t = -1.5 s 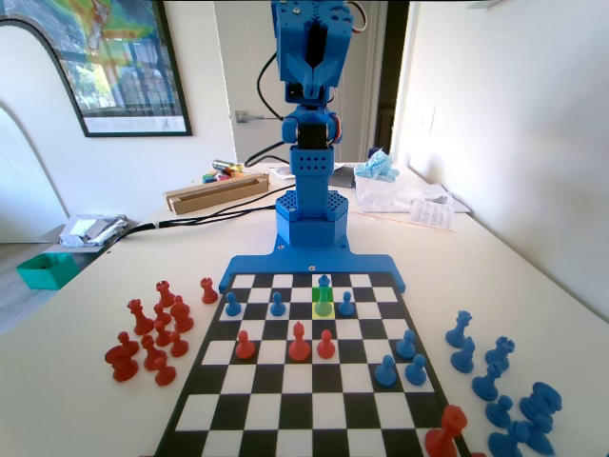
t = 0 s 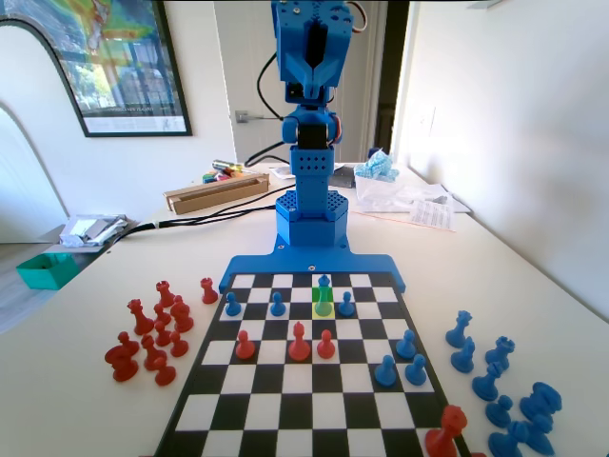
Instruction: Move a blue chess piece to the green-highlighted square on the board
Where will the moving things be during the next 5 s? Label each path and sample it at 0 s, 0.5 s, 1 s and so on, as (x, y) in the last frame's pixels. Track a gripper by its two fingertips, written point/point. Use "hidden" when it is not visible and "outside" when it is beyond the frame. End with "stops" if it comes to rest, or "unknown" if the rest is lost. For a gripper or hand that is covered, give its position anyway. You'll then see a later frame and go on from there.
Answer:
gripper: (304, 121)/(306, 121) (306, 121)/(306, 121) (322, 100)/(322, 100) (318, 156)/(318, 156) (312, 200)/(312, 200) (310, 259)/(318, 252) (316, 298)/(327, 288) (327, 310)/(336, 300) (324, 313)/(333, 303) (321, 317)/(329, 308) (322, 315)/(325, 312)

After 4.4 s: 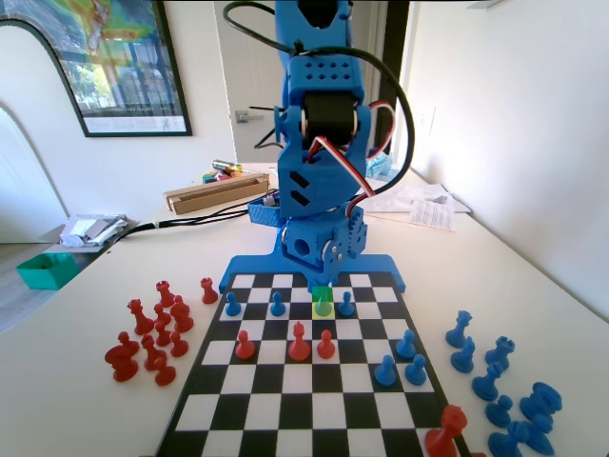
blue chess king: (324, 298) (324, 297) (323, 290) (324, 286) stops
gripper: (320, 317)/(329, 308) (322, 315)/(325, 312) (321, 307)/(324, 304) (322, 289)/(325, 286) (323, 294)/(325, 291) (323, 298)/(330, 291) (324, 278)/(335, 269) (338, 187)/(339, 187) (316, 75)/(316, 75) (308, 96)/(308, 96) (305, 120)/(305, 120)

